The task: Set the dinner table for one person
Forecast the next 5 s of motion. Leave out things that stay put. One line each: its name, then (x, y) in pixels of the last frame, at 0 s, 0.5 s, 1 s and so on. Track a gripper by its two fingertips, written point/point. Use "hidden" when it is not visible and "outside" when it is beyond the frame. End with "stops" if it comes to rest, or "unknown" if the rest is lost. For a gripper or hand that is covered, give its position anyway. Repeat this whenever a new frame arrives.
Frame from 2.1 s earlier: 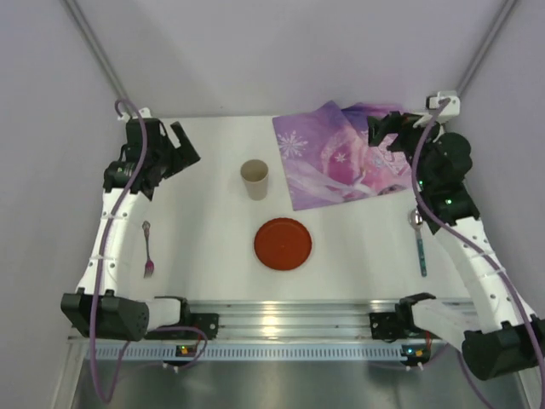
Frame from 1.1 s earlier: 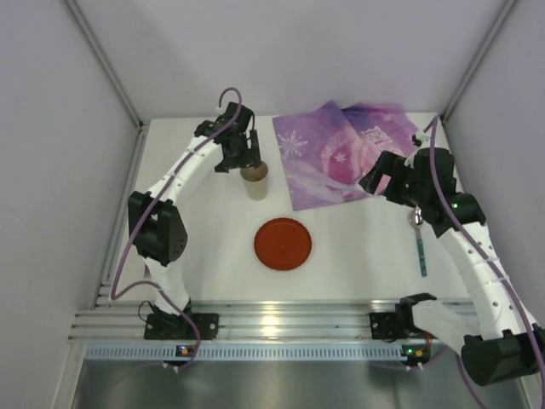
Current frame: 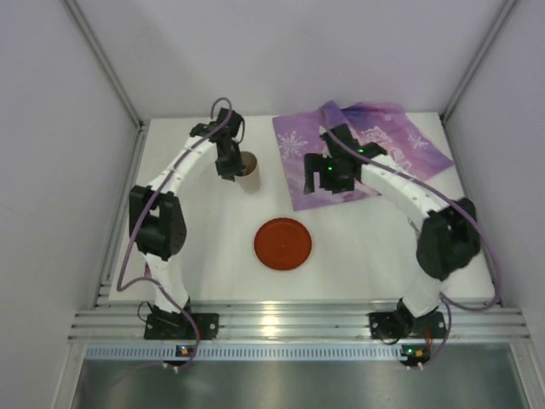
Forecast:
beige cup: (247, 171) (216, 168) (214, 177) (211, 180) (210, 181) (207, 181) (205, 181) (209, 182) (213, 180) (217, 174) (218, 171)
purple Elsa placemat: (353, 155) (353, 155) (353, 156) (353, 156) (346, 160) (308, 181) (281, 196) stops
red-brown plate: (283, 244) (283, 244) (283, 244) (283, 244) (283, 244) (277, 256) (273, 265) (273, 265) (285, 269) (305, 276) (308, 277)
robot's left gripper: (235, 180)/(238, 179) (203, 180)/(207, 179) (201, 188)/(205, 187) (198, 190)/(202, 188) (197, 192)/(201, 191) (195, 187)/(199, 186) (190, 193)/(194, 191) (196, 195)/(200, 193) (199, 191)/(203, 189) (205, 187)/(209, 186) (208, 182)/(211, 181)
robot's right gripper: (306, 192)/(332, 191) (281, 193)/(305, 189) (276, 212)/(295, 207) (290, 209)/(293, 209) (287, 210)/(287, 210) (205, 223)/(206, 223) (218, 185)/(237, 196) (276, 244)/(276, 244) (300, 264)/(300, 264) (318, 250)/(347, 243) (357, 183)/(382, 191)

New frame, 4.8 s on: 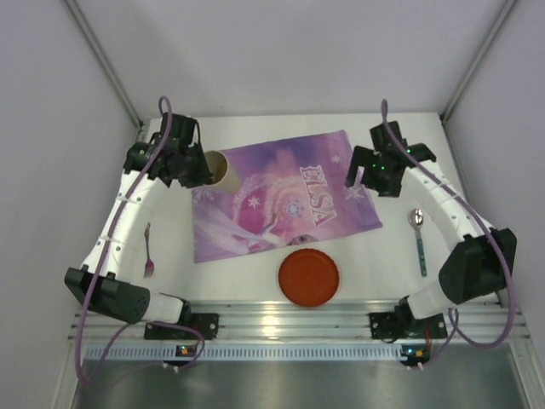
beige cup: (220, 171) (216, 171) (210, 175) (245, 165) (281, 154) (327, 158) (352, 154) (343, 150) (343, 154) (343, 157) (343, 159)
purple Elsa placemat: (281, 196) (281, 196) (289, 198) (291, 201) (293, 203) stops
robot's left gripper: (207, 182)/(211, 181) (204, 182)/(208, 181) (198, 185)/(201, 184) (203, 184)/(207, 183) (234, 175)/(237, 174) (318, 166)/(321, 165) (340, 158)/(343, 158) (333, 150)/(338, 151) (329, 154)/(335, 156) (322, 143)/(330, 144) (255, 240)/(271, 239)
robot's right gripper: (349, 186)/(378, 194) (352, 191)/(375, 197) (367, 197)/(367, 197) (376, 215)/(376, 215) (375, 182)/(405, 190) (384, 220)/(417, 231) (391, 240)/(425, 252) (385, 242)/(419, 253) (383, 246)/(416, 257) (376, 243)/(408, 253) (329, 261)/(353, 263)

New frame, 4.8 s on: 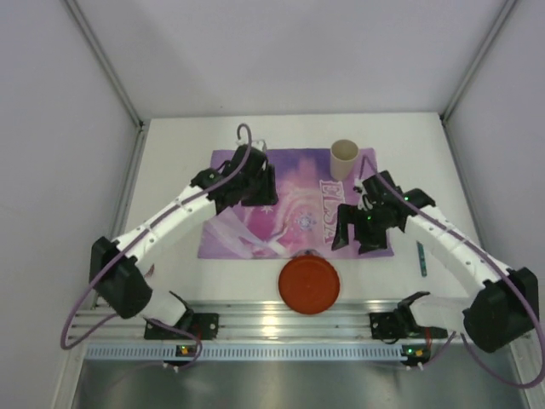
red-brown plate: (309, 285) (309, 285) (310, 286) (316, 275) (308, 239) (299, 218) (293, 212) stops
spoon with teal handle: (419, 241) (419, 241) (419, 241) (419, 241) (419, 241) (419, 241) (419, 241) (419, 241) (419, 241) (418, 239) (419, 218)
robot's left gripper: (263, 201)/(278, 200) (258, 271)/(273, 271) (277, 289)/(283, 290) (286, 280)/(286, 280) (285, 226)/(285, 226) (271, 210)/(271, 210) (265, 222)/(270, 222) (251, 211)/(279, 207) (242, 207)/(271, 203) (239, 212)/(269, 209) (239, 212)/(269, 208)
robot's right gripper: (334, 248)/(359, 251) (330, 272)/(353, 273) (327, 265)/(353, 264) (335, 252)/(362, 250) (337, 248)/(364, 247) (347, 253)/(374, 252) (356, 242)/(388, 246) (388, 244)/(414, 262) (409, 227)/(432, 244) (418, 236)/(422, 238) (422, 234)/(423, 234)

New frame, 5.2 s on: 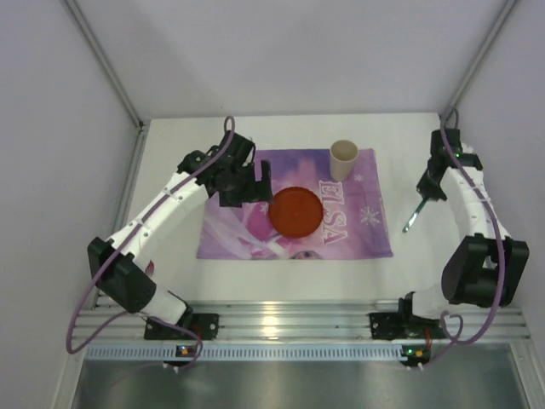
spoon with teal handle: (422, 204) (347, 206) (343, 212) stops
pink metallic fork: (148, 250) hidden (148, 250) (148, 250) (148, 250) (148, 250) (148, 250) (152, 246) (163, 234) (199, 194) (248, 196)
robot's left gripper: (242, 205)/(272, 201) (247, 193)/(277, 189) (234, 193)/(265, 189) (204, 201)/(236, 195) (150, 236)/(175, 217) (145, 264)/(164, 242) (137, 257)/(159, 238) (150, 249)/(162, 239) (159, 241)/(159, 241) (197, 191)/(197, 191) (258, 194)/(258, 194)
robot's right gripper: (427, 198)/(427, 198) (347, 198)/(348, 198) (343, 206)/(343, 206) (334, 205)/(354, 205) (345, 188)/(369, 190) (349, 203)/(373, 202) (349, 205)/(372, 204) (351, 203)/(374, 202) (351, 196)/(373, 195) (340, 178)/(363, 176) (295, 167)/(314, 173)

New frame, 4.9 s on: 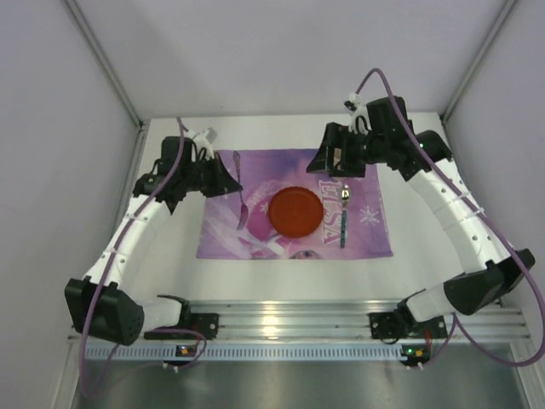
pink metallic fork: (240, 191) (271, 211) (279, 215) (279, 215) (282, 212) (305, 187) (338, 152) (358, 129) (359, 134) (286, 174) (239, 198)
robot's left gripper: (241, 188)/(241, 188) (282, 212)/(282, 212) (282, 212)/(282, 212) (283, 213)/(283, 213) (281, 212)/(282, 212) (246, 145)/(271, 128) (303, 153)/(309, 124) (324, 135)/(326, 122) (326, 132)/(326, 132) (255, 158)/(255, 158) (211, 172)/(211, 172)
robot's right gripper: (308, 170)/(329, 173) (274, 171)/(289, 178) (284, 185)/(290, 187) (286, 185)/(290, 186) (286, 185)/(286, 185) (347, 140)/(347, 140) (376, 124)/(377, 124) (392, 117)/(392, 117) (385, 113)/(391, 121) (396, 129)/(426, 145) (391, 181)/(424, 192)

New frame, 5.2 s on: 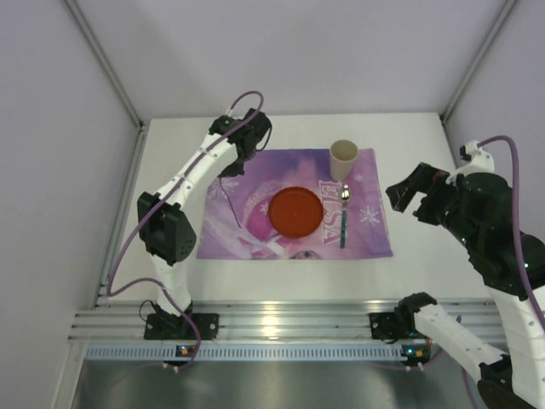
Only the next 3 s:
pink metallic fork: (229, 202) (228, 213) (229, 220) (234, 221) stops
robot's left gripper: (218, 176)/(218, 176) (223, 187)/(223, 187) (225, 190)/(225, 190) (216, 171)/(242, 178) (199, 203)/(232, 200) (180, 223)/(213, 216) (176, 224)/(209, 216)
robot's right gripper: (390, 187)/(423, 197) (387, 199)/(421, 206) (387, 198)/(422, 205) (382, 199)/(416, 206) (369, 195)/(401, 198) (375, 220)/(406, 223) (373, 219)/(405, 223)

